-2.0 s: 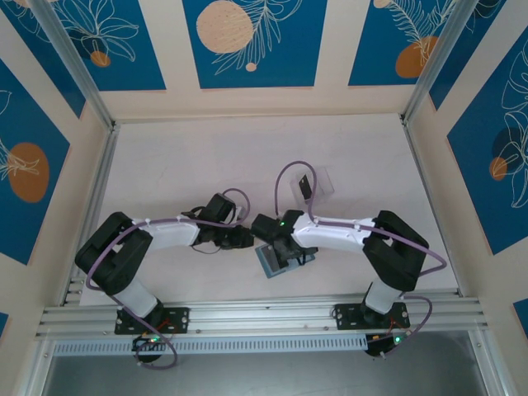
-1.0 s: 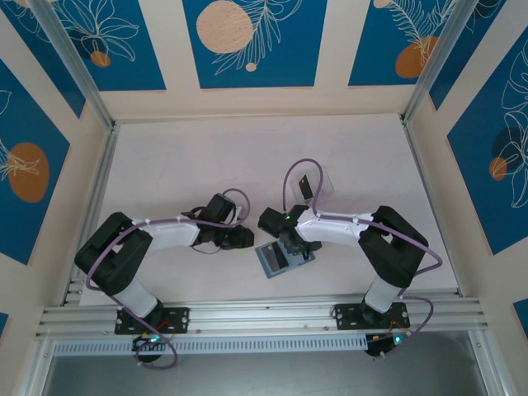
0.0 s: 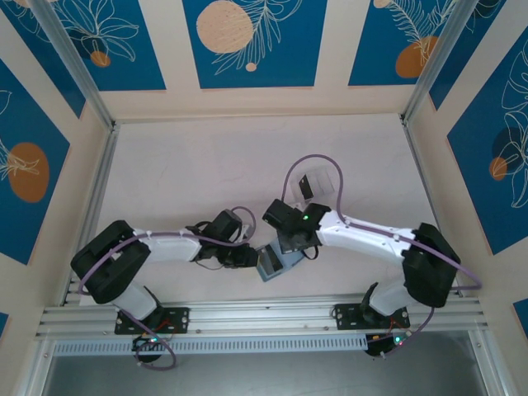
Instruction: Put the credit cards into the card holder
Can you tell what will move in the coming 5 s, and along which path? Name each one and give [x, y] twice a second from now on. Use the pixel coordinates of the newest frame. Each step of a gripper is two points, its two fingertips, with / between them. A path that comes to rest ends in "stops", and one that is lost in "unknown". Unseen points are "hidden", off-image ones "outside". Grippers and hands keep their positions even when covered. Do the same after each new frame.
blue card holder: [280, 258] [273, 259] [271, 257] [273, 255] [275, 254] [275, 254] [275, 255] [286, 243] [298, 238] [296, 249] [290, 249]
robot's left gripper: [254, 266]/[258, 266] [253, 265]/[257, 264] [238, 258]/[242, 257] [221, 255]/[227, 253] [228, 238]/[234, 237] [263, 246]/[269, 246] [261, 257]/[267, 257] [258, 256]/[266, 255] [230, 239]/[244, 238] [215, 242]/[231, 239] [219, 241]/[234, 239]
robot's right gripper: [294, 240]/[295, 240] [264, 254]/[264, 254] [254, 261]/[254, 261] [243, 258]/[255, 256] [261, 240]/[266, 239] [284, 245]/[297, 247] [275, 253]/[289, 255] [279, 252]/[281, 253] [309, 236]/[311, 235] [284, 253]/[293, 247] [271, 240]/[285, 235]

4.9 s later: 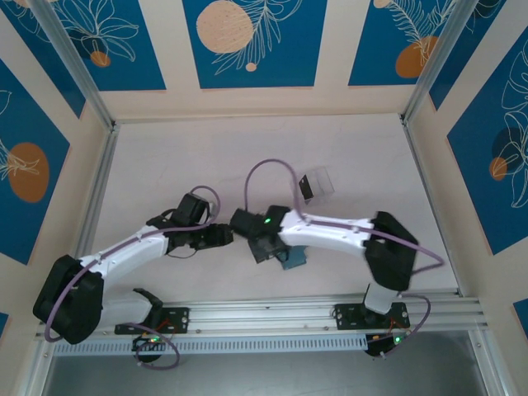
robot's left gripper: [216, 241]/[231, 238] [254, 243]/[269, 245] [269, 247]/[285, 253] [268, 250]/[284, 257] [268, 250]/[284, 257] [269, 250]/[284, 257] [269, 250]/[284, 257] [268, 250]/[282, 253] [271, 250]/[276, 251] [276, 249]/[281, 250] [277, 249]/[282, 250]
robot's right gripper: [263, 252]/[278, 245] [308, 237]/[320, 238] [309, 237]/[314, 238] [310, 237]/[310, 237] [297, 241]/[298, 241] [291, 243]/[291, 243] [286, 242]/[286, 242] [284, 243]/[285, 243] [288, 244]/[289, 244] stops

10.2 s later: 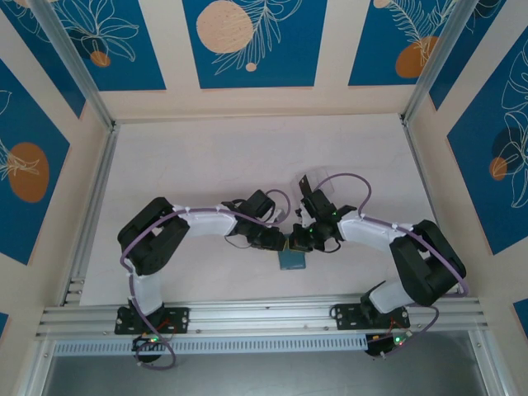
robot's right gripper: [291, 247]/[291, 247] [290, 248]/[291, 248] [298, 240]/[298, 240] [293, 244]/[294, 244] [293, 244]/[294, 244] [295, 246]/[295, 246] [296, 248]/[296, 248] [302, 244]/[303, 244] [297, 246]/[298, 246] stops

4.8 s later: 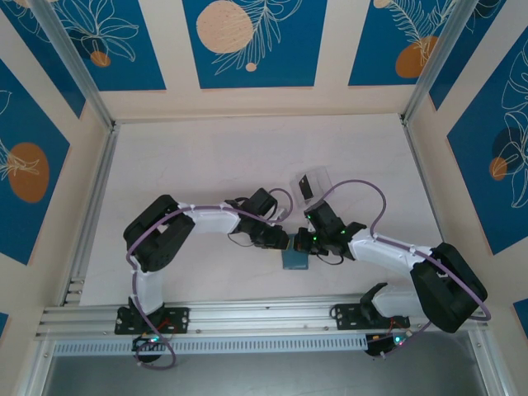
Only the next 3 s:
robot's left gripper: [283, 249]/[287, 249] [283, 249]/[287, 249] [283, 249]/[287, 249] [283, 249]/[287, 249] [271, 234]/[277, 233] [167, 186]/[197, 180] [140, 201]/[170, 196]
robot's right gripper: [296, 244]/[296, 244] [295, 244]/[296, 245] [295, 245]/[296, 245] [296, 247]/[296, 247] [286, 246]/[306, 246] [344, 185]/[373, 197] [349, 188]/[378, 194]

